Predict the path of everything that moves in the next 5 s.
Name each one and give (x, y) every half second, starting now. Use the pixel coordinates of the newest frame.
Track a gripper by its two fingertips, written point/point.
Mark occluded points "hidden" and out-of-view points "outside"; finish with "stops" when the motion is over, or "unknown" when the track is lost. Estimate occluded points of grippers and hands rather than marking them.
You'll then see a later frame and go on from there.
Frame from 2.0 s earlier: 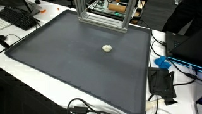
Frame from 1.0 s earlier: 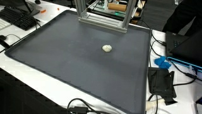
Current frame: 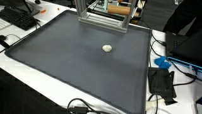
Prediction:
wooden hand roller: (119, 6) (116, 22) (111, 35) (108, 41) (106, 44) (106, 43) (108, 40) (109, 40) (109, 42) (109, 44) (111, 48)
black robot gripper: outside outside (109, 17)/(118, 19) (105, 26)/(114, 28) (104, 28)/(112, 31) (104, 28)/(112, 30) (106, 26)/(114, 29) (106, 27)/(114, 29) (106, 29)/(115, 30) (107, 31)/(116, 31) (108, 34)/(117, 34)

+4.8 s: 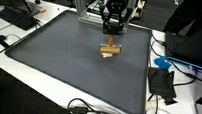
wooden hand roller: (110, 47) (111, 50) (112, 47) (113, 44) (113, 43) (113, 44) (110, 45) (104, 46) (99, 47) (102, 47) (106, 45)
black robot gripper: (107, 32)/(117, 33) (108, 35)/(118, 36) (109, 33)/(118, 34) (110, 31)/(119, 32) (111, 30)/(119, 32) (111, 29)/(118, 33) (110, 30)/(116, 34) (106, 32)/(109, 36) (101, 33)/(104, 37) (103, 32)/(107, 36) (107, 31)/(112, 35)

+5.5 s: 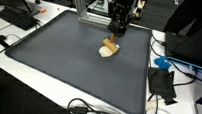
wooden hand roller: (111, 44) (114, 42) (114, 42) (111, 43) (103, 46) (95, 47) (95, 47) (94, 47) (95, 44) (101, 43) (106, 43)
black robot gripper: (111, 30)/(117, 34) (113, 28)/(121, 32) (114, 28)/(121, 32) (111, 30)/(117, 34) (105, 32)/(108, 36) (98, 33)/(99, 38) (96, 33)/(98, 38) (95, 32)/(99, 36) (94, 27)/(100, 31) (99, 28)/(106, 30) (104, 29)/(112, 29)

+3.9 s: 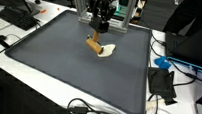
wooden hand roller: (95, 44) (100, 43) (106, 43) (110, 43) (108, 42) (105, 38) (105, 38) (106, 40) (108, 42) (110, 45) (111, 46)
black robot gripper: (93, 27)/(100, 31) (98, 28)/(105, 30) (104, 29)/(111, 29) (107, 29)/(115, 28) (106, 29)/(113, 28) (102, 26)/(109, 25) (101, 27)/(109, 26) (103, 28)/(110, 27) (105, 30)/(113, 29) (107, 32)/(116, 31) (108, 32)/(117, 32)

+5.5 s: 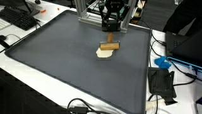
wooden hand roller: (110, 43) (108, 39) (106, 37) (105, 30) (108, 19) (111, 9) (114, 5) (116, 6) stops
black robot gripper: (106, 30)/(115, 29) (105, 27)/(113, 27) (103, 24)/(112, 25) (101, 16)/(110, 17) outside outside outside outside outside outside outside

